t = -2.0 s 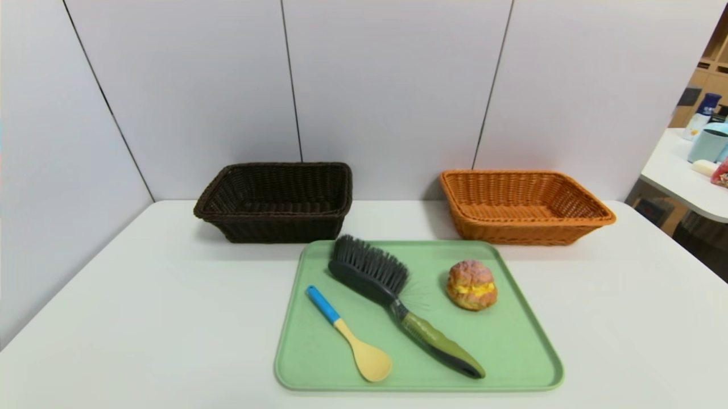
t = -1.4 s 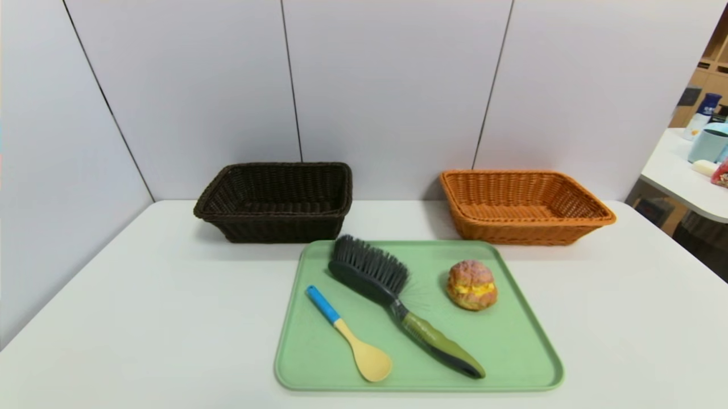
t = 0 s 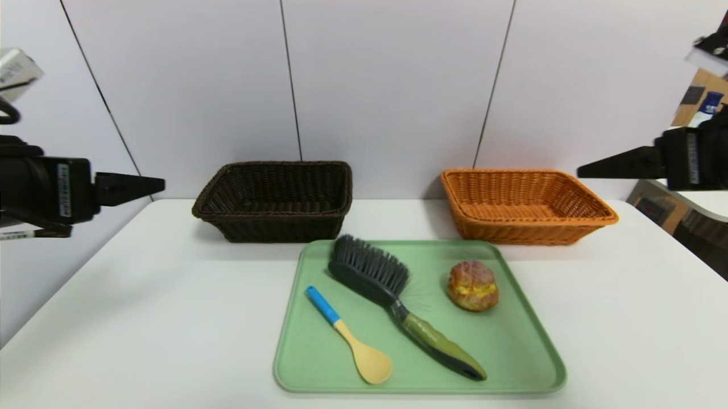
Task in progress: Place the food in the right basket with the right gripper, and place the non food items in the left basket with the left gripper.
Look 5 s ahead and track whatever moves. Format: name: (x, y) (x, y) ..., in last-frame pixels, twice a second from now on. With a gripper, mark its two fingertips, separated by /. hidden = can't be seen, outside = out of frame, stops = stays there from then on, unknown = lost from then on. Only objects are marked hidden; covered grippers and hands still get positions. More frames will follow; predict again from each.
cream puff bun: (472, 285) (472, 285) (472, 285) (472, 285) (472, 285) (472, 285) (472, 285) (472, 286) (471, 287) (472, 289) (463, 266)
left gripper: (165, 183)/(165, 186) (224, 204)/(224, 208) stops
right gripper: (577, 172)/(582, 174) (485, 234)/(547, 241) (461, 265)/(527, 272) (450, 273)/(513, 279) (445, 280)/(506, 285) (443, 284)/(503, 288) (441, 287)/(501, 291) (445, 287)/(498, 288) (450, 286)/(494, 286) (452, 289)/(495, 286) (444, 266)/(487, 264)

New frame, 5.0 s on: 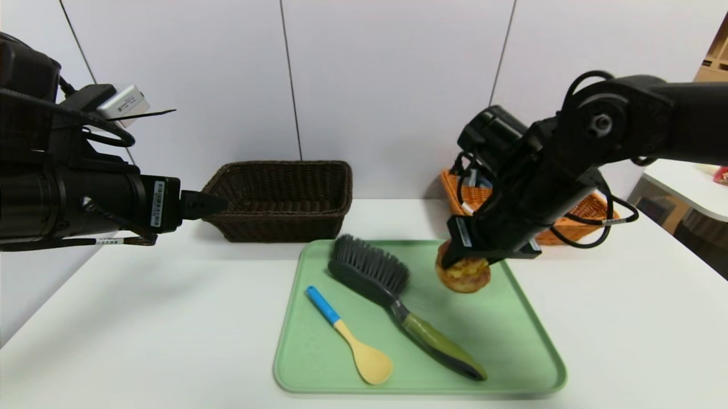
cream puff bun: (463, 266) (481, 190) (507, 168) (502, 192) (503, 199) stops
left gripper: (229, 203)/(229, 207) (229, 206)/(229, 209) (229, 211)/(229, 214) (228, 219)/(228, 222) (229, 222)/(229, 226) (228, 223)/(228, 226) (226, 220)/(226, 224) (223, 222)/(223, 225) (213, 225)/(213, 228) (212, 219)/(212, 223) (226, 218)/(232, 223)
right gripper: (444, 266)/(487, 264) (460, 187)/(504, 189) (491, 163)/(528, 170) (487, 187)/(523, 195) (487, 192)/(522, 204) (490, 186)/(529, 205) (502, 172)/(546, 193) (546, 142)/(607, 166) (639, 174)/(714, 182) outside outside

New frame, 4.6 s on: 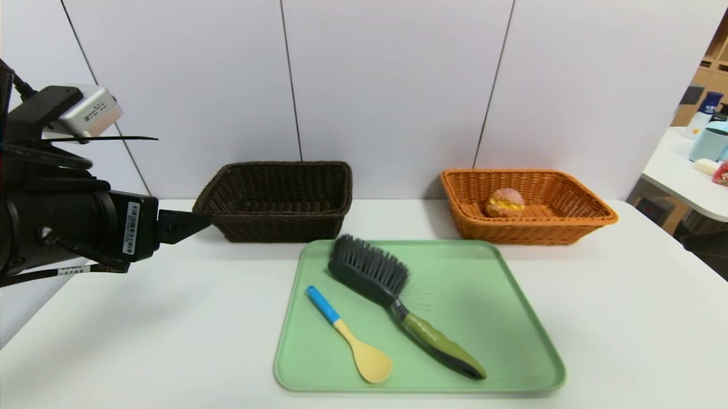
left gripper: (212, 218)/(212, 222) (230, 218)/(237, 223) (251, 219)/(269, 225) (285, 239)/(335, 238) (293, 292)/(354, 278) (299, 311)/(359, 295) (305, 327)/(364, 307) (309, 336)/(366, 312) (309, 338)/(365, 314) stops
right gripper: outside outside (675, 246)/(727, 263) (670, 254)/(727, 273) (668, 259)/(727, 277) (668, 261)/(727, 279) (670, 263)/(727, 281) (674, 264)/(727, 282) stops

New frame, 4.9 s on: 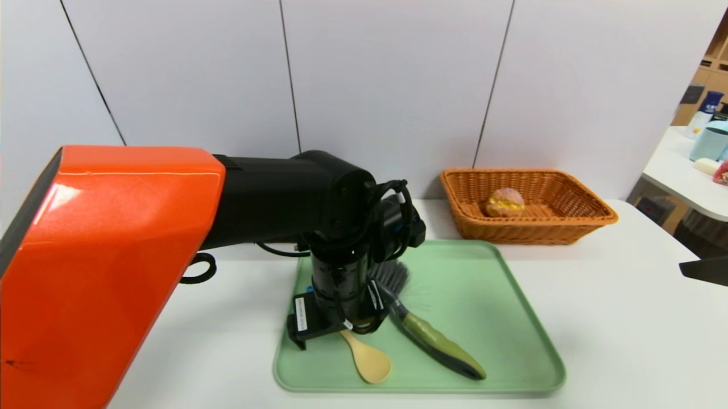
wooden spoon with blue handle: (351, 337) (350, 338) (348, 338) (344, 336) (334, 322) (313, 273) (284, 171) (259, 147) (253, 164) (253, 179) (254, 189)
left gripper: (308, 342)/(363, 318) (315, 341)/(358, 320) (321, 339)/(353, 322) (328, 337)/(348, 325) (330, 326)/(341, 322) (309, 267)/(318, 265) (279, 167)/(287, 166) (255, 149)/(263, 147) (249, 167)/(257, 166) (248, 182)/(257, 181) (249, 190)/(258, 187)
right gripper: (679, 268)/(727, 286) (673, 264)/(727, 282) (666, 260)/(727, 278) (661, 259)/(727, 277) (660, 267)/(727, 286) (664, 279)/(727, 298) (664, 285)/(727, 303) (662, 287)/(727, 305) (660, 286)/(727, 304) (655, 283)/(727, 301) (651, 281)/(727, 298)

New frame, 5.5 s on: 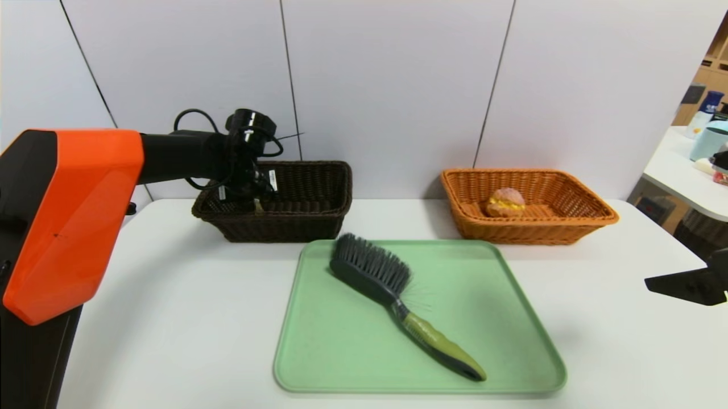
left gripper: (249, 192)/(260, 190) (237, 195)/(272, 188) (229, 162)/(266, 156) (270, 178)/(323, 167) (311, 220)/(372, 202) (335, 264)/(400, 245) (345, 287)/(411, 273) (347, 298)/(414, 290) (345, 301)/(411, 296) (344, 303)/(407, 302) (354, 300)/(415, 292)
right gripper: (645, 283)/(727, 299) (642, 284)/(727, 301) (640, 284)/(727, 301) (644, 293)/(727, 310) (651, 305)/(727, 323) (660, 313)/(727, 331) (674, 306)/(727, 325) (691, 330)/(727, 349) (697, 333)/(727, 352) (704, 336)/(727, 355) (702, 340)/(727, 359)

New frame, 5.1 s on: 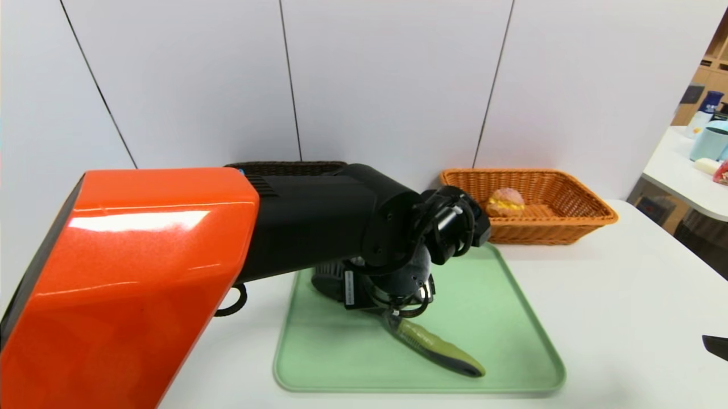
left gripper: (357, 299)/(417, 290) (355, 308)/(417, 291) (335, 308)/(395, 288) (334, 314)/(397, 290) (337, 316)/(400, 293) (337, 316)/(398, 293) (338, 316)/(398, 293) (342, 315)/(395, 295) (356, 317)/(381, 300) stops
right gripper: (702, 341)/(727, 360) (701, 346)/(727, 365) (696, 347)/(727, 366) (686, 339)/(727, 358) (685, 339)/(727, 358) (684, 342)/(727, 361) (684, 343)/(727, 362) (684, 345)/(727, 365) (684, 345)/(727, 365) (691, 339)/(727, 358) (692, 342)/(727, 361)

